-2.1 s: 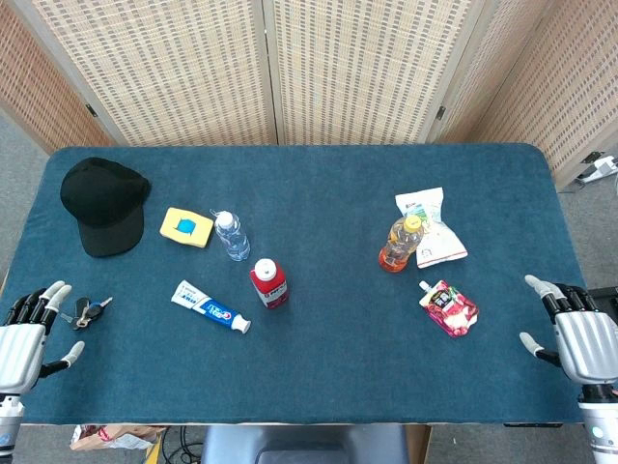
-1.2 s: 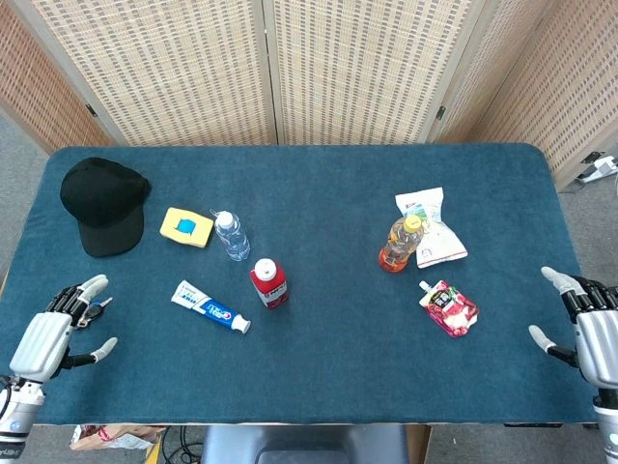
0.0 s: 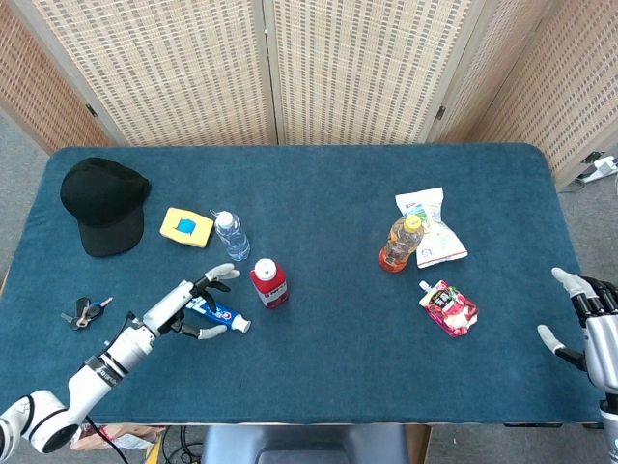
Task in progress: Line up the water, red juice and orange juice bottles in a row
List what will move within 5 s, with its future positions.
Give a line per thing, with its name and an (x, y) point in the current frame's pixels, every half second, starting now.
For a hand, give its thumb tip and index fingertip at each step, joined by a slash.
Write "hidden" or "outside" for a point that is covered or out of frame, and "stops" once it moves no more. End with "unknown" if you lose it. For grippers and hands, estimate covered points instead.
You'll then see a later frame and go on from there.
red juice bottle with white cap: (269, 283) (269, 283) (269, 283) (270, 283) (275, 285) (279, 287) (287, 288) (313, 289) (329, 293) (326, 295) (322, 298)
left robot hand: (225, 328)/(238, 273) (235, 320)/(248, 267) (246, 310)/(255, 254) (258, 306)/(268, 250) (277, 307)/(289, 252) (281, 304)/(299, 254) (278, 301)/(310, 261) (309, 303)/(337, 262) (344, 305)/(352, 265) (342, 306)/(348, 246) (325, 306)/(333, 245)
right robot hand: (539, 327)/(553, 270) (544, 329)/(559, 272) (548, 330)/(563, 273) (549, 331)/(565, 274) (553, 333)/(569, 276) (556, 334)/(572, 278) (559, 334)/(575, 279) (566, 336)/(583, 281) (576, 341)/(596, 285) (575, 342)/(595, 286) (570, 341)/(590, 286)

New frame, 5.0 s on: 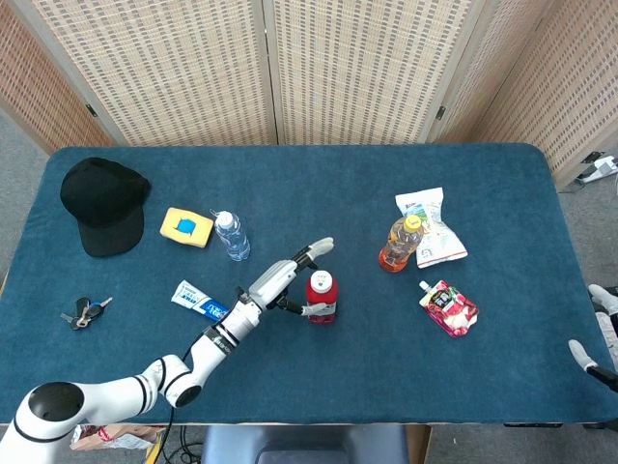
clear water bottle: (232, 236) (232, 236) (232, 236) (232, 236) (232, 236) (232, 238) (234, 244) (236, 251) (233, 247) (233, 257) (243, 282)
left robot hand: (325, 306)/(333, 245) (297, 295)/(301, 230) (259, 257)/(252, 192) (232, 242)/(223, 184) (232, 247)/(223, 195) (241, 250)/(235, 204) (244, 247)/(243, 215) (243, 256)/(244, 228) (240, 249)/(238, 221) (237, 252)/(237, 224) (248, 281)/(252, 250)
right robot hand: (570, 341)/(590, 286) (561, 339)/(578, 283) (558, 339)/(575, 284) (557, 339)/(573, 284) (556, 339)/(573, 284) (559, 339)/(575, 284) (560, 339)/(576, 283) (556, 337)/(571, 282) stops

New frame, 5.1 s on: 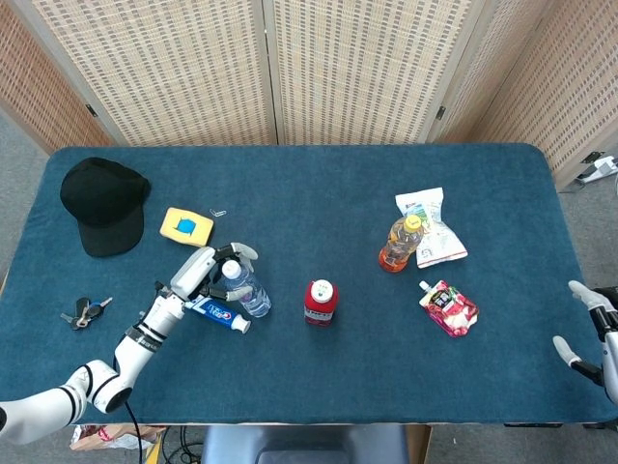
clear water bottle: (246, 289) (263, 300) (265, 303) (268, 306) stops
left robot hand: (251, 289)/(257, 257) (268, 303)/(276, 270) (271, 307)/(282, 263) (271, 310)/(282, 253) (257, 301)/(261, 236) (208, 275)/(197, 210) (143, 272)/(119, 214) (124, 301)/(102, 244) (124, 316)/(105, 257) stops
right robot hand: (554, 337)/(570, 282) (559, 340)/(576, 285) (563, 342)/(581, 287) (564, 341)/(582, 287) (562, 340)/(580, 286) (553, 338)/(567, 284) (532, 335)/(540, 278) (499, 329)/(506, 264) (463, 313)/(475, 243) (435, 284)/(451, 217) (412, 265)/(427, 203)

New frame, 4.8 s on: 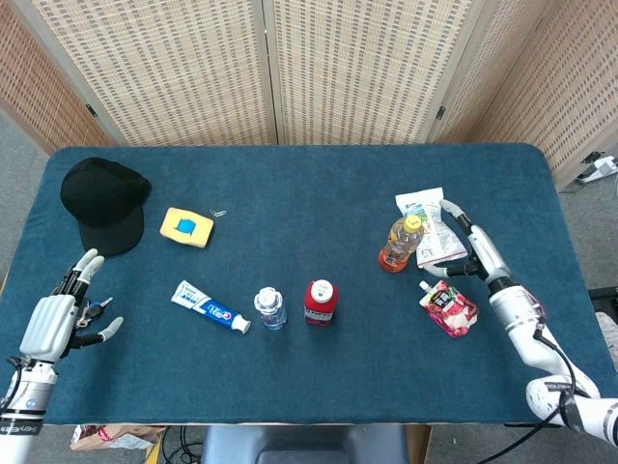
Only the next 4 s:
orange juice bottle with yellow cap: (401, 244) (401, 244) (398, 244) (396, 251) (388, 283) (382, 299) stops
right robot hand: (424, 266)/(440, 202) (395, 263)/(407, 205) (388, 251)/(391, 212) (387, 257)/(385, 229) (380, 294)/(372, 264) (374, 311)/(364, 281) (371, 313)/(361, 276) (375, 314)/(366, 260) (400, 310)/(393, 246)

